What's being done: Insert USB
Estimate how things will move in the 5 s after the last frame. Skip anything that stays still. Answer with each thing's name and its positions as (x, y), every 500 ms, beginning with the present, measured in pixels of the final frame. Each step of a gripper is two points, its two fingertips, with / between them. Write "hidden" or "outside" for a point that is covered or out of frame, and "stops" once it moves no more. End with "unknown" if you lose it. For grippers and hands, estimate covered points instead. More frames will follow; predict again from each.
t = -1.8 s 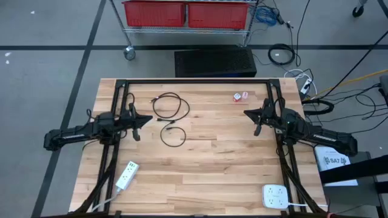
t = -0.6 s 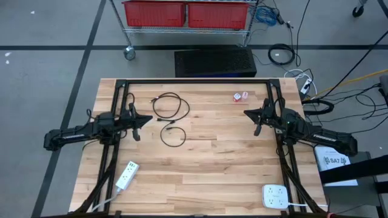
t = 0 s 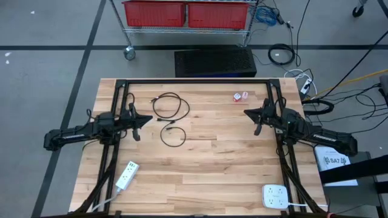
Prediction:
robot's right gripper: (243, 111)/(243, 111) (247, 105)/(247, 105) (244, 105)/(244, 105) (240, 101)/(243, 98) (236, 100)/(241, 97) (231, 96)/(236, 92) (242, 92)/(248, 90) (242, 91)/(248, 91) (232, 94)/(237, 91) (232, 102)/(236, 99) (222, 126)/(223, 125)

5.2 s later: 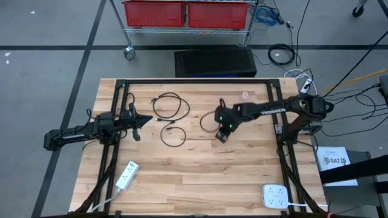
red and white USB charger: hidden hidden hidden hidden (218, 134) (211, 132) (200, 129) (189, 125) (188, 126) stops
robot's right gripper: (221, 136)/(222, 135) (216, 150)/(217, 150) (218, 137)/(219, 136) (215, 136)/(217, 130) (220, 135)/(224, 126) (217, 135)/(220, 128) (212, 136)/(212, 136) (199, 131)/(202, 123) (187, 131)/(190, 121) (185, 131)/(188, 122) (184, 131)/(187, 122)

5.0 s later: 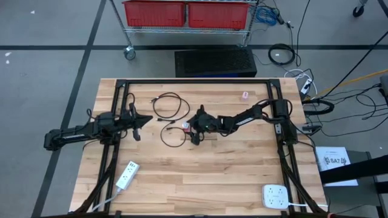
red and white USB charger: (186, 127) (186, 127) (182, 130) (163, 125) (162, 125) (162, 125) (166, 126) hidden hidden (208, 147) (208, 150)
robot's left gripper: (153, 118)/(153, 118) (153, 118)/(153, 118) (153, 118)/(153, 118) (153, 118)/(153, 118) (153, 118)/(153, 118) (153, 118)/(153, 118) (153, 118)/(153, 118) (153, 118)/(153, 118) (153, 117)/(153, 117) (153, 123)/(153, 125) (155, 129)/(154, 132)
robot's right gripper: (184, 131)/(187, 122) (186, 129)/(187, 126) (211, 136)/(211, 134) (191, 133)/(192, 129) (168, 130)/(170, 122) (161, 130)/(164, 122) (166, 129)/(168, 124) (205, 124)/(205, 120) (208, 148)/(209, 145) (206, 150)/(209, 142) (220, 150)/(221, 143)

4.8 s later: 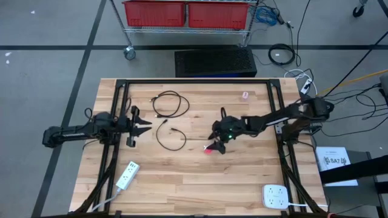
square white power strip: (275, 196) (275, 196) (275, 196) (275, 197) (267, 194) (248, 183) (226, 169) (218, 164) (220, 165) stops
robot's left gripper: (152, 124)/(152, 129) (157, 138)/(157, 139) (167, 145)/(167, 145) stops
robot's right gripper: (207, 148)/(209, 139) (243, 159)/(243, 158) (266, 177)/(266, 177) (269, 190)/(269, 190) (260, 189)/(260, 189) (232, 172)/(232, 172) (214, 158)/(214, 158) (208, 159)/(208, 158) (206, 155)/(207, 155) (207, 152)/(210, 147) (208, 152)/(211, 148)

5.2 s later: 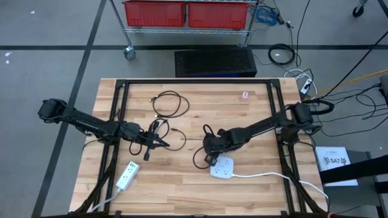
red and white USB charger: hidden hidden hidden hidden (201, 147) hidden (202, 152) stops
square white power strip: (222, 167) (224, 168) (224, 168) (224, 168) (225, 168) (225, 168) (227, 168) (228, 169) stops
robot's left gripper: (169, 146)/(169, 146) (169, 146)/(169, 146) (169, 146)/(169, 146) (170, 147)/(169, 147) (173, 143)/(173, 143) (173, 144)/(173, 144) (173, 144)/(172, 144) (174, 145)/(174, 146) (194, 151)/(193, 152) (203, 148)/(198, 154) (205, 151)/(201, 158)
robot's right gripper: (209, 151)/(211, 148) (235, 156)/(237, 152) (240, 165)/(242, 161) (223, 162)/(224, 158) (200, 152)/(202, 148) (205, 157)/(206, 154) (203, 154)/(206, 146) (212, 152)/(213, 145) (230, 158)/(230, 158) stops

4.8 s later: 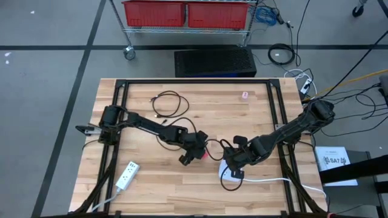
red and white USB charger: (204, 154) (203, 154) (203, 154) (210, 150) (214, 144) (209, 136) (207, 134) (206, 135) (206, 136) (206, 134) (208, 133)
square white power strip: (231, 170) (231, 170) (234, 171) (235, 171) (236, 172) (240, 173) (244, 174) (247, 174) stops
robot's left gripper: (204, 150)/(199, 156) (205, 152)/(200, 158) (205, 153)/(201, 159) (212, 149)/(209, 155) (217, 140)/(214, 147) (211, 132)/(209, 139) (210, 133)/(207, 140) (210, 134)/(207, 141) (210, 135)/(207, 142) (210, 134)/(207, 141) (212, 132)/(207, 144)
robot's right gripper: (231, 160)/(231, 159) (231, 160)/(231, 160) (230, 160)/(230, 160) (229, 153)/(229, 153) (227, 143)/(227, 143) (216, 139)/(216, 138) (208, 145)/(212, 135) (206, 140)/(211, 130) (202, 139)/(206, 130) (202, 134)/(205, 129) (203, 133)/(206, 128)

